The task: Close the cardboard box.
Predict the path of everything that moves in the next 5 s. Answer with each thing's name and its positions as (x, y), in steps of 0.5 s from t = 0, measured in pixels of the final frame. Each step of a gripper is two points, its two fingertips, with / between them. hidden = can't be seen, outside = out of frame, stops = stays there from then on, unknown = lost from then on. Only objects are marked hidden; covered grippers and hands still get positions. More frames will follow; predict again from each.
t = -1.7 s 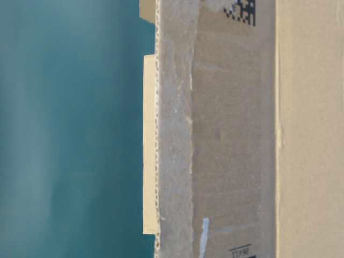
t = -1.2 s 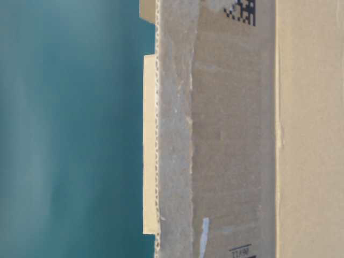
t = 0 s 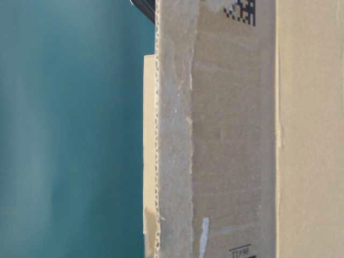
cardboard box: (248, 129) (248, 129) (248, 129) (248, 129) (248, 129) (248, 129) (248, 129) (248, 129) (243, 129) (251, 129) (274, 130)
left gripper: outside outside outside (191, 129)/(195, 132) (201, 120)/(205, 122) (211, 111)/(215, 113) (212, 107)/(217, 109) (208, 107)/(214, 109) stops
right gripper: (180, 42)/(185, 38) (193, 48)/(198, 44) (206, 53)/(211, 50) (215, 60)/(221, 56) (212, 68)/(217, 65) (208, 77)/(214, 74) outside outside outside outside (238, 41)/(246, 39)

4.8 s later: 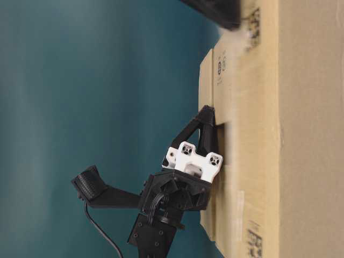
cardboard box: (274, 130) (267, 131) (263, 131) (261, 132) (256, 132) (252, 133) (264, 131) (279, 130) stops
left gripper: (206, 106)/(213, 109) (186, 111)/(192, 114) (151, 126)/(156, 129) (140, 139)/(145, 143) (147, 148)/(151, 153) (153, 158)/(157, 163) (186, 175)/(189, 181) (224, 193)/(229, 199) (220, 193)/(226, 199) (214, 196)/(222, 202) (213, 218)/(222, 223)
right gripper: (229, 28)/(238, 26) (239, 44)/(247, 41) (238, 46)/(246, 43) (237, 48)/(245, 44) (236, 49)/(244, 46) (235, 50)/(242, 47) (233, 52)/(241, 48) (229, 54)/(238, 51) (221, 59)/(228, 55) stops

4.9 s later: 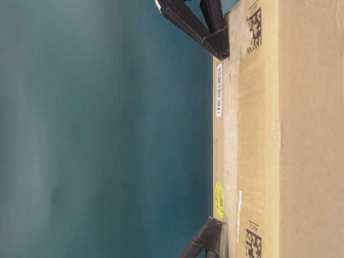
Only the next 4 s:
left gripper: (212, 218)/(221, 223) (216, 218)/(226, 222) (221, 218)/(230, 222) (226, 217)/(234, 221) stops

